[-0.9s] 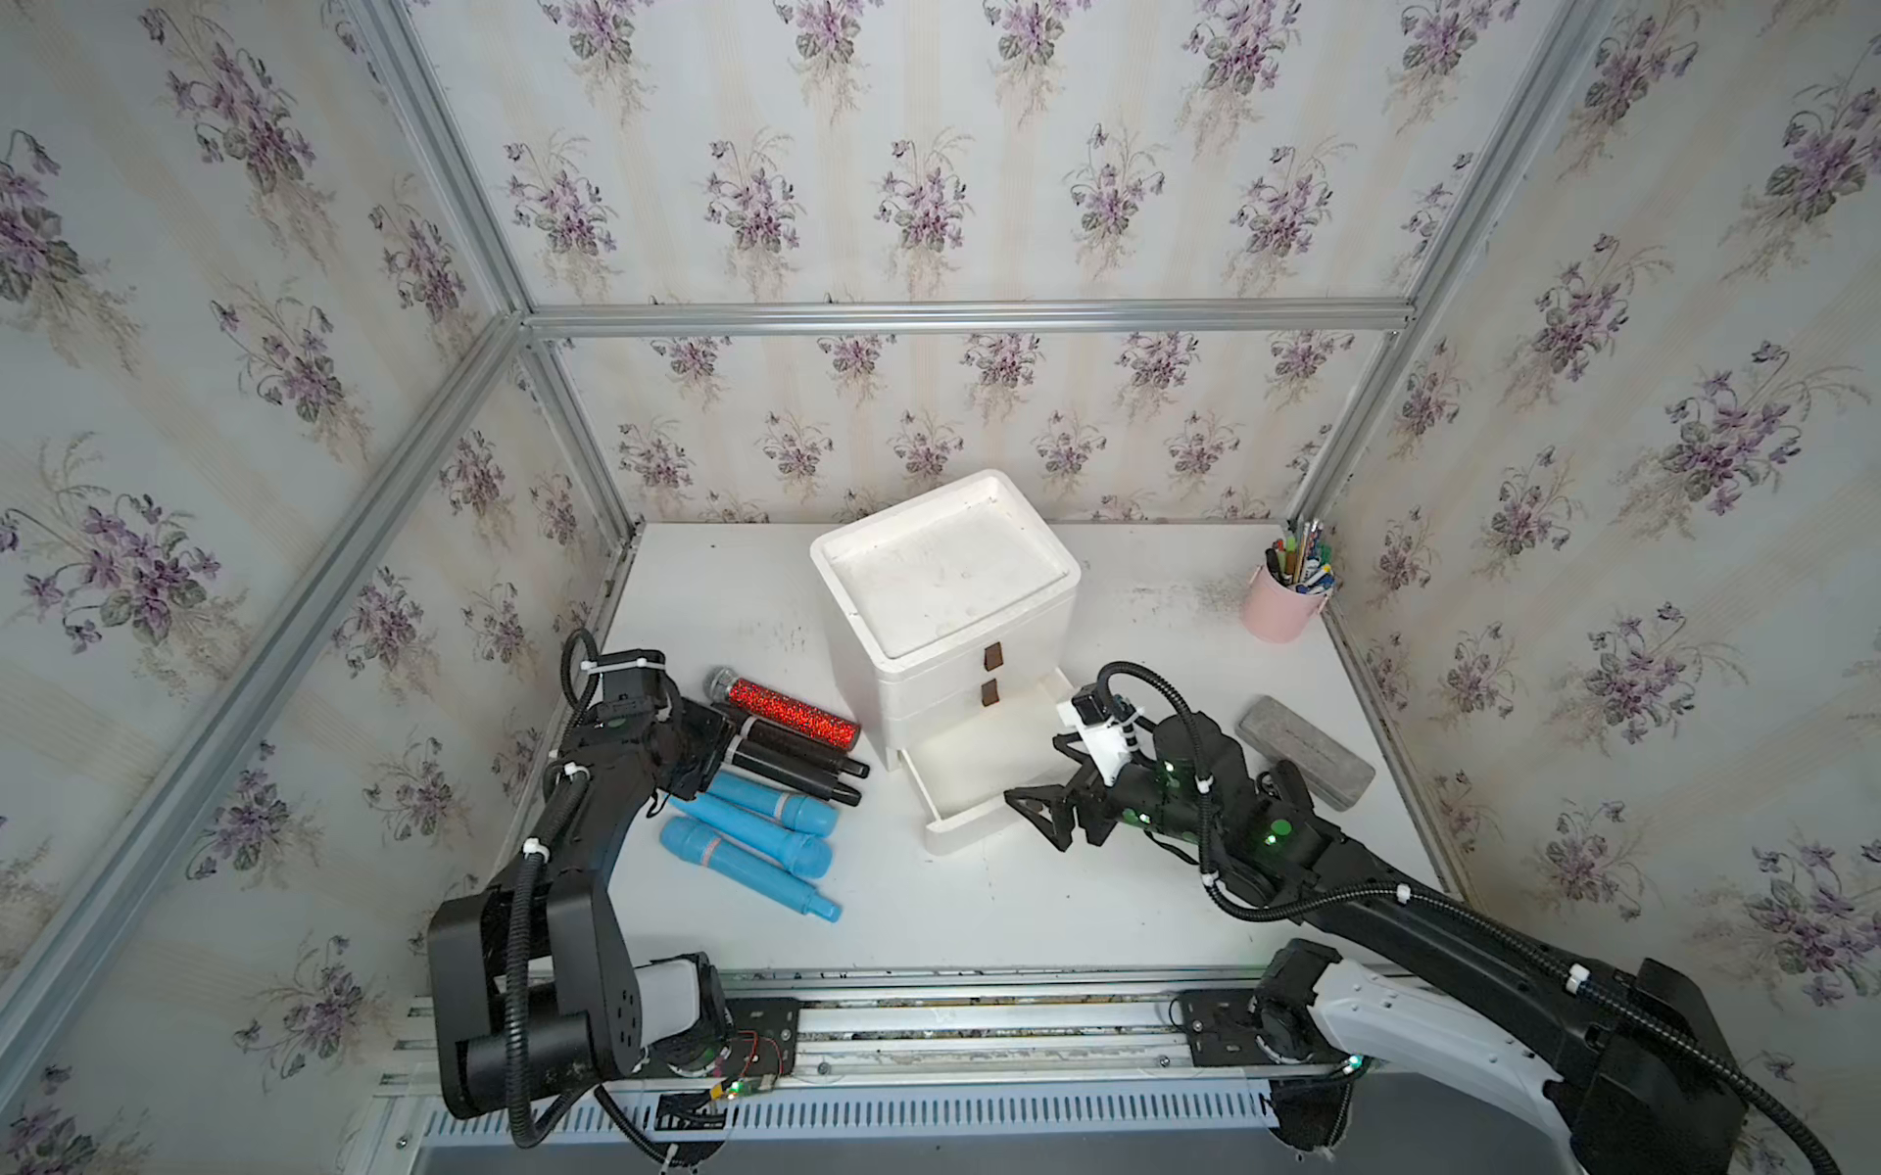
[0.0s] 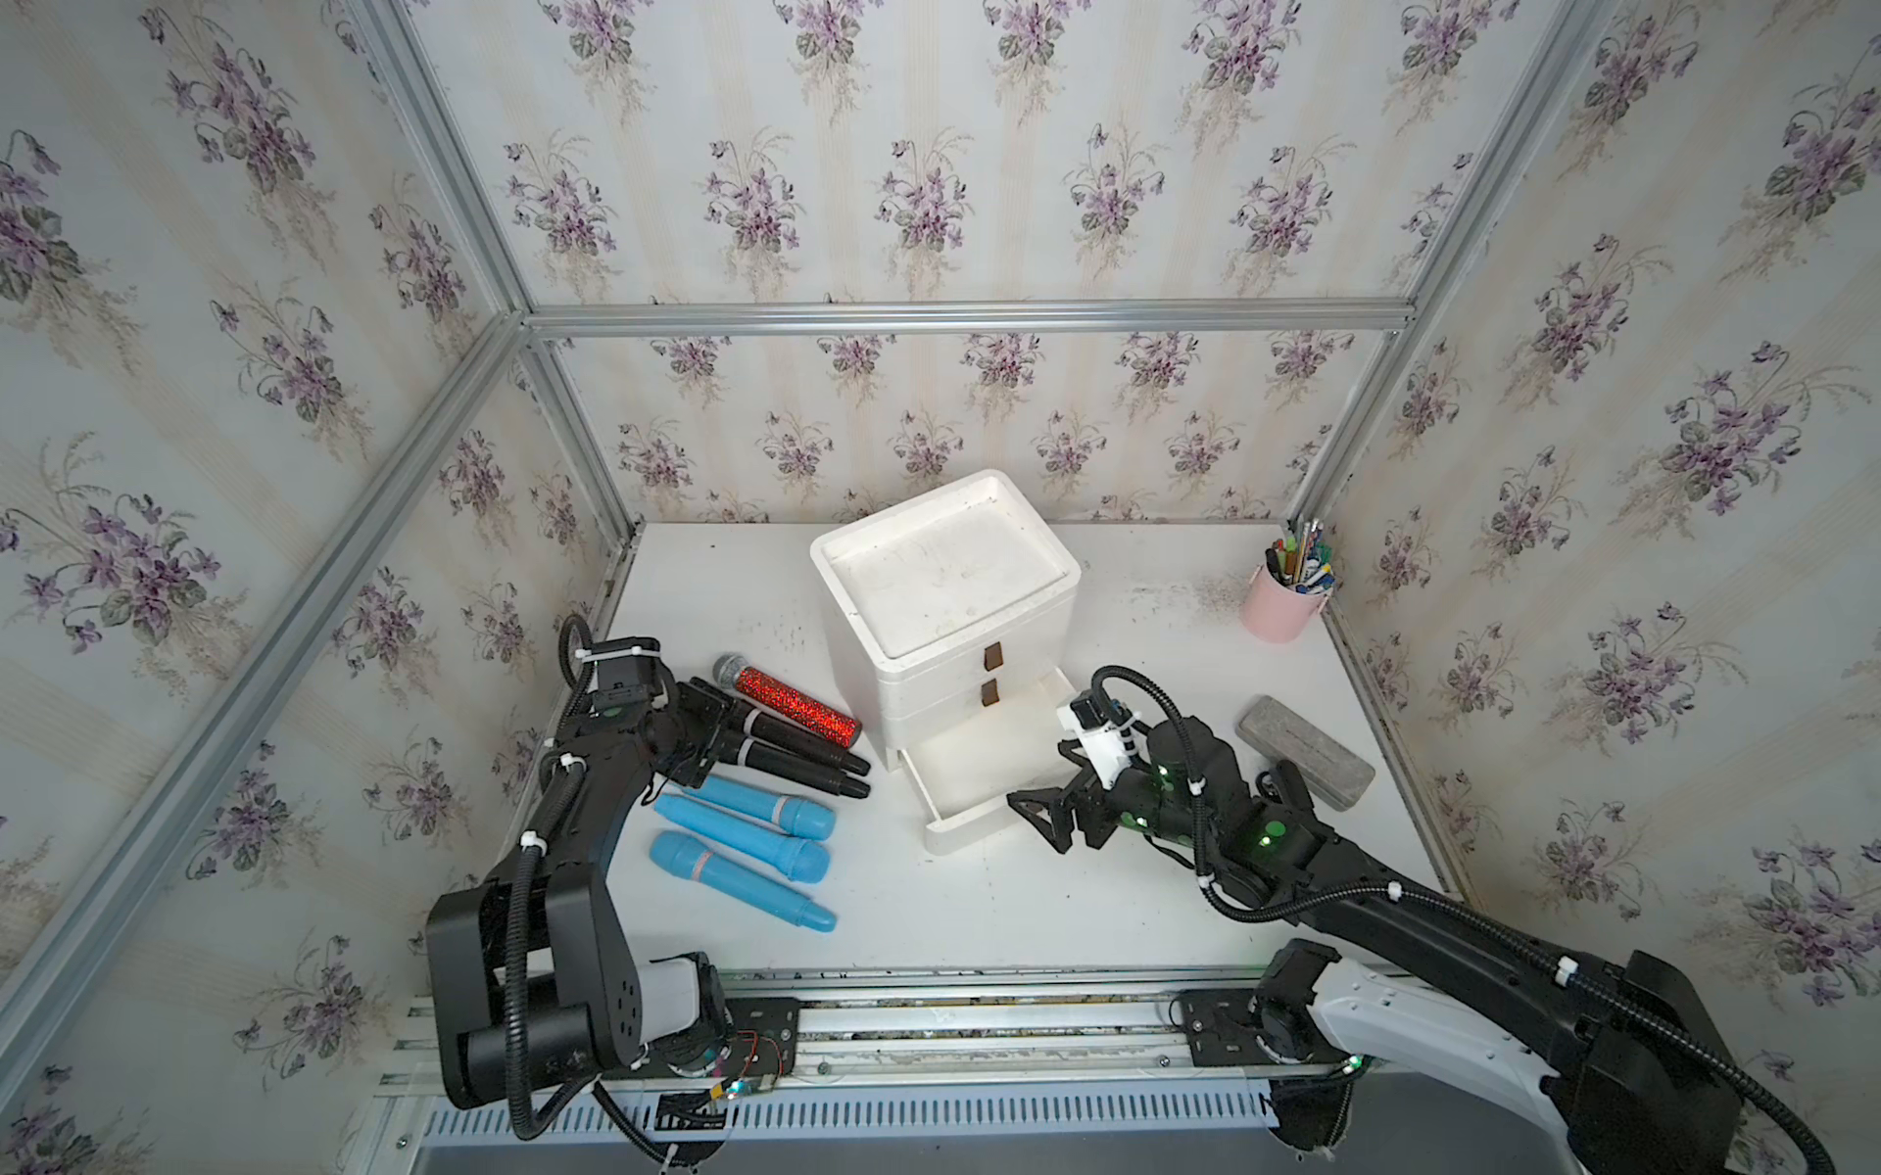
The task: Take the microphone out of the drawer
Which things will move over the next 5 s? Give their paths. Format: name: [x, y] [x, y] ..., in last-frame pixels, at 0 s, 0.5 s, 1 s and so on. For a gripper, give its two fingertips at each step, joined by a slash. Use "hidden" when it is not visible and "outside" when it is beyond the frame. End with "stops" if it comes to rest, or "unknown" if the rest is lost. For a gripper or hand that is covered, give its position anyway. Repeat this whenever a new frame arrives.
white drawer cabinet: [946, 620] [946, 620] [946, 620] [947, 620] [953, 620] [963, 622] [973, 625] [983, 627] stops
white drawer with brown handle: [993, 755] [993, 755] [993, 755] [994, 755] [1002, 754] [1002, 742] [1002, 730] [995, 710] [989, 700] stops
left gripper: [744, 711]/[723, 755] [749, 620]/[707, 607] [824, 547]/[777, 523] [882, 512]/[835, 482] [921, 524]/[883, 485] [934, 533]/[896, 494] [948, 543]/[910, 502] [955, 554]/[917, 509] [951, 548]/[912, 505] [943, 534]/[903, 492] [869, 525]/[834, 485]
right gripper: [1008, 799]/[1061, 849] [1024, 794]/[1066, 844] [1029, 800]/[1073, 847] [1038, 812]/[1079, 859] [1039, 830]/[1081, 874] [1023, 810]/[1065, 856] [1008, 791]/[1049, 837] [997, 765]/[1037, 815] [1004, 749]/[1042, 799] [1027, 729]/[1065, 779] [1083, 688]/[1111, 737]

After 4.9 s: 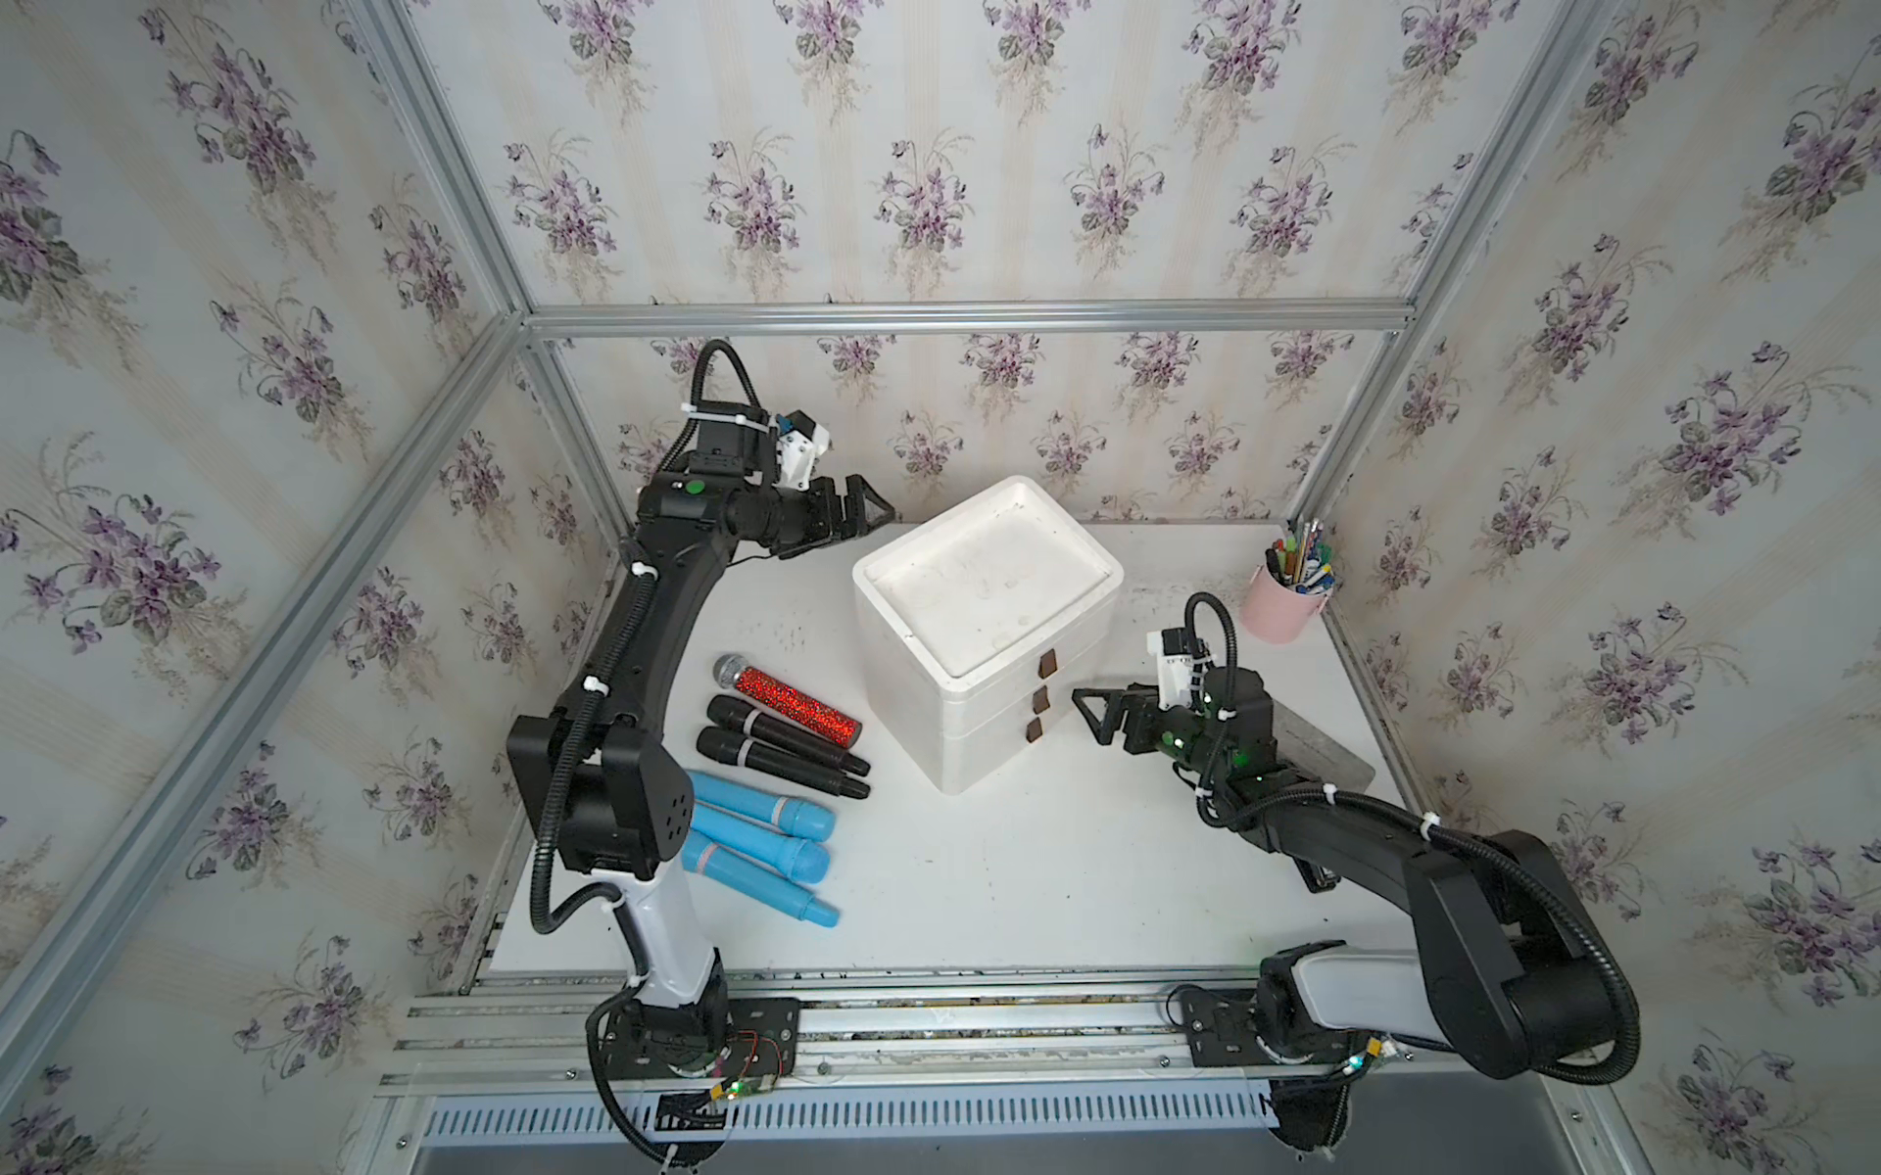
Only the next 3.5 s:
left gripper: [893, 514]/[855, 476] [770, 567]/[747, 520] [771, 624]/[753, 576] [772, 681]/[760, 631] [779, 716]/[773, 665] [793, 727]/[791, 674] [807, 737]/[810, 683] [814, 743]/[820, 687]
right gripper: [1070, 693]/[1102, 743] [1134, 667]/[1149, 714] [1144, 664]/[1154, 714] [1153, 662]/[1158, 714] [1159, 663]/[1162, 717] [1162, 668]/[1164, 725] stops

